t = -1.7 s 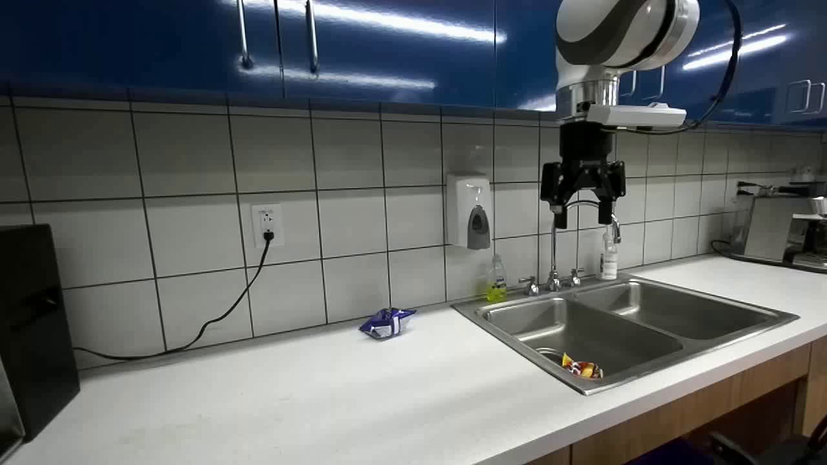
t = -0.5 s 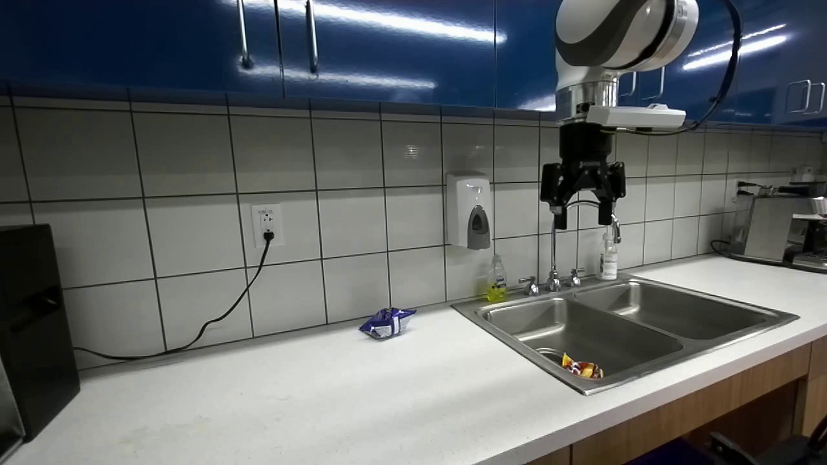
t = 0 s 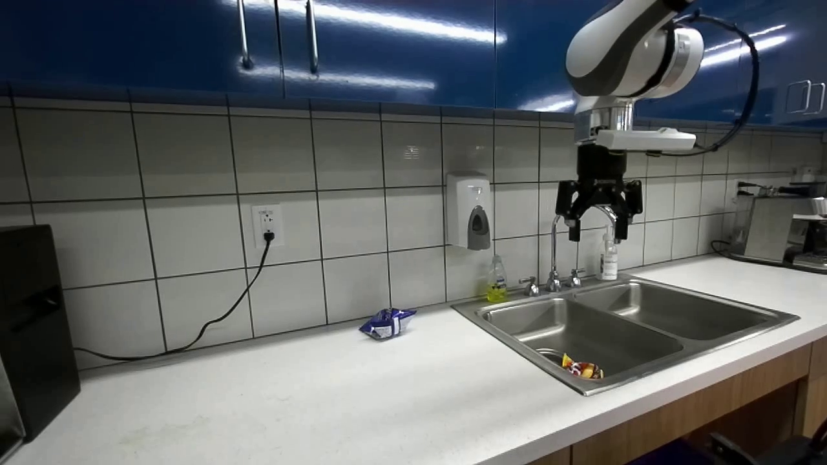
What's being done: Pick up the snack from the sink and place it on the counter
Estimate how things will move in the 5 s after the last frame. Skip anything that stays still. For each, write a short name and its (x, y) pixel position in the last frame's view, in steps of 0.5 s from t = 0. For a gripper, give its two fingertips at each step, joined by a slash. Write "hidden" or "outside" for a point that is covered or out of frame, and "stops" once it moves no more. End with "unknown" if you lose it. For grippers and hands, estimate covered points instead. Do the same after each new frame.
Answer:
gripper: (617, 237)/(576, 240) (627, 256)/(586, 258) (620, 283)/(581, 286) (614, 307)/(580, 312) (622, 329)/(591, 337) (616, 345)/(591, 357) (591, 348)/(574, 361) (593, 347)/(582, 362) (595, 351)/(588, 365) (584, 356)/(580, 370) (580, 358)/(579, 371)

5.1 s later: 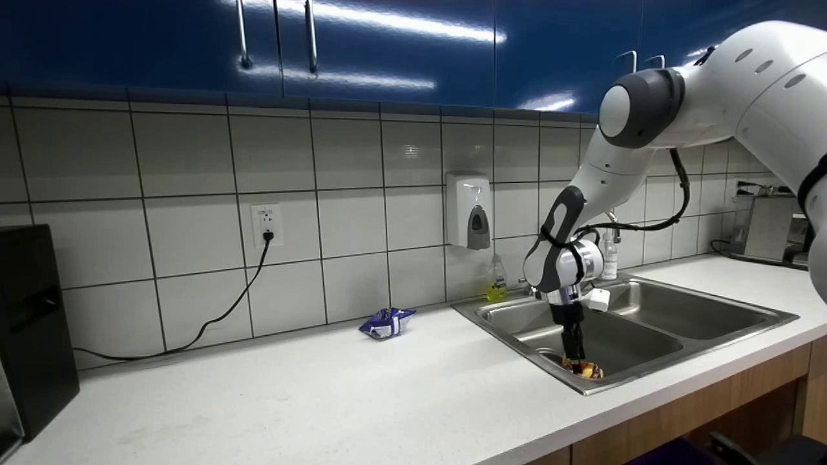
yellow and brown snack bag: (583, 371) (583, 371) (584, 371) (585, 371) (581, 358) (572, 331) (565, 307) (539, 328) (524, 353) (515, 374) (516, 375)
gripper: (580, 359)/(580, 372) (582, 361)/(583, 374) (584, 367)/(585, 373) (586, 372)/(586, 373) (584, 367)/(584, 367) (570, 326)/(570, 327) (562, 295)/(562, 296) (537, 314)/(537, 314) (512, 347)/(511, 347) (512, 364)/(512, 365) (512, 341)/(500, 353)

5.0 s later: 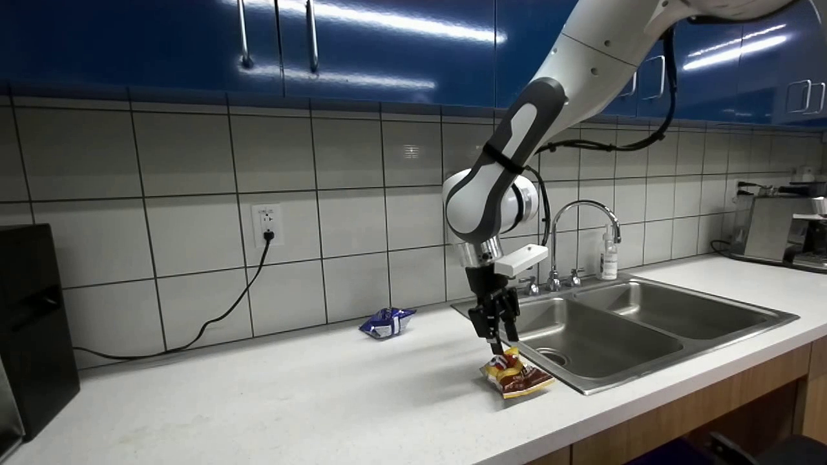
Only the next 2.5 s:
gripper: (512, 341)/(500, 353) (525, 302)/(499, 318) (556, 288)/(518, 299) (578, 278)/(536, 289) stops

